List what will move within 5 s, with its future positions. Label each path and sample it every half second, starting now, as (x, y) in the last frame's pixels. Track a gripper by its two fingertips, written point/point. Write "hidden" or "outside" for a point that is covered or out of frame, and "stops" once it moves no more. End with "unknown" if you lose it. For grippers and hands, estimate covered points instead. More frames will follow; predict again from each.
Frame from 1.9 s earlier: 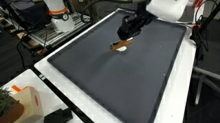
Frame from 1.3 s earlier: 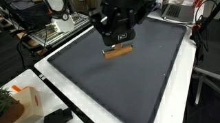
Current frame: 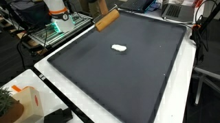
wooden hand roller: (106, 17) (100, 19) (104, 12) (111, 10) (116, 16) (119, 36) (117, 36) (117, 35) (118, 36) (119, 38) (120, 40)
gripper: outside outside outside outside outside (115, 18)/(124, 20) (116, 17)/(125, 19) (113, 19)/(122, 20) (113, 20)/(121, 21) (116, 25)/(124, 26) (117, 27)/(125, 29)

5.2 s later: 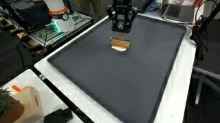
wooden hand roller: (121, 41) (121, 43) (120, 45) (122, 43) (123, 35) (121, 29) (124, 30) (123, 28) (123, 29) (122, 36) (122, 40)
gripper: (117, 28)/(125, 29) (117, 28)/(125, 29) (117, 29)/(126, 30) (116, 34)/(125, 35) (115, 13)/(126, 11) (115, 13)/(123, 9) (119, 11)/(126, 7) (119, 4)/(124, 0) (120, 8)/(124, 5) (120, 19)/(123, 16) (120, 26)/(124, 22)

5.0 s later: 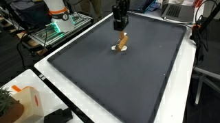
wooden hand roller: (122, 40) (121, 42) (120, 42) (117, 42) (113, 42) (110, 39) (108, 32) (111, 36) (114, 40) stops
gripper: (120, 26)/(124, 22) (120, 28)/(123, 24) (119, 28)/(122, 25) (118, 28)/(121, 25) (114, 29)/(117, 25) (110, 29)/(114, 25) (104, 17)/(109, 13) (113, 22)/(119, 19) (113, 25)/(119, 23) (115, 27)/(120, 25) (115, 28)/(121, 25)

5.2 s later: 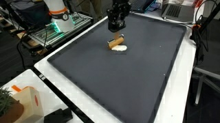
wooden hand roller: (116, 40) (117, 40) (121, 40) (123, 40) (125, 41) (127, 41) (124, 28) (120, 15) (114, 9) (106, 17) (102, 19)
gripper: (115, 28)/(121, 25) (115, 28)/(121, 25) (119, 26)/(125, 24) (121, 27)/(127, 24) (122, 28)/(128, 25) (125, 29)/(132, 26) (132, 27)/(138, 23) outside outside outside outside

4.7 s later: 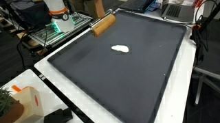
wooden hand roller: (102, 21) (102, 18) (101, 10) (101, 3) (102, 5) (103, 6) (106, 7) (109, 7) (111, 9) (112, 10) (116, 9)

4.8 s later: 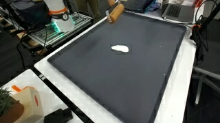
wooden hand roller: (115, 10) (117, 8) (115, 7) (117, 7) (119, 7) (121, 7) (121, 3) (123, 3) (130, 5) (135, 6) (135, 10)

